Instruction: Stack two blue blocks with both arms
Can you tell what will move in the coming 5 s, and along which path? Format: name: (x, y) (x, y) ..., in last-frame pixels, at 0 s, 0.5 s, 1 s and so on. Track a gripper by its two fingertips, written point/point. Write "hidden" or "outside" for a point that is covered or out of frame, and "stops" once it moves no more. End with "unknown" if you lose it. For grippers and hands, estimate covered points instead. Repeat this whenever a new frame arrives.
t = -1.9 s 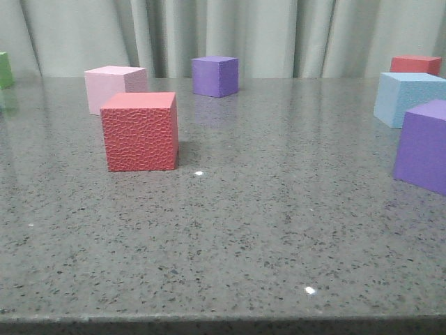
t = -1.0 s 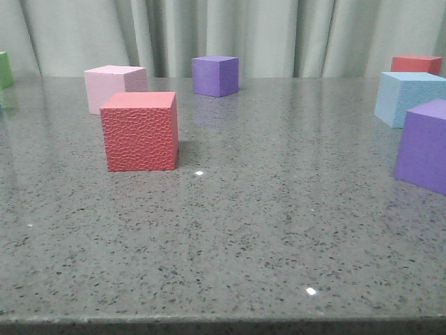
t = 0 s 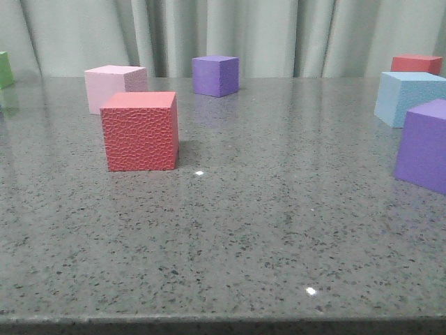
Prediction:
light blue block: (410, 99) (410, 99) (410, 99) (410, 99) (410, 99) (410, 99) (412, 99) (410, 91) (323, 46) (240, 62) (216, 79)
robot's right gripper: outside outside outside outside (414, 18)/outside (387, 67)/(438, 73) (383, 83)/(430, 89) (386, 82)/(425, 87) (297, 21)/(333, 28) (208, 52)/(245, 62) (196, 52)/(231, 64)

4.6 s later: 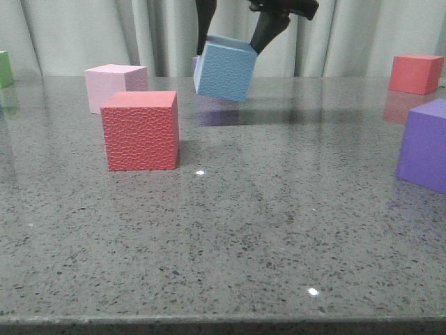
light blue block: (225, 68) (214, 82) (203, 96) stops
light blue block: hidden hidden hidden hidden hidden hidden hidden hidden (43, 3) (121, 12) (184, 26)
robot's right gripper: (203, 48)/(239, 59) (194, 50)/(232, 63) (192, 49)/(234, 63) outside/(231, 3) outside outside outside outside outside outside outside

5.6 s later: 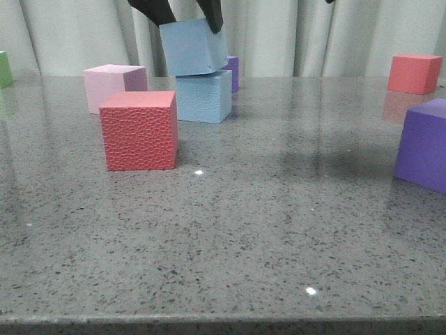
light blue block: (194, 47) (203, 48) stops
robot's left gripper: (174, 15)/(204, 7) (176, 13)/(213, 1) outside outside outside outside outside outside outside outside outside

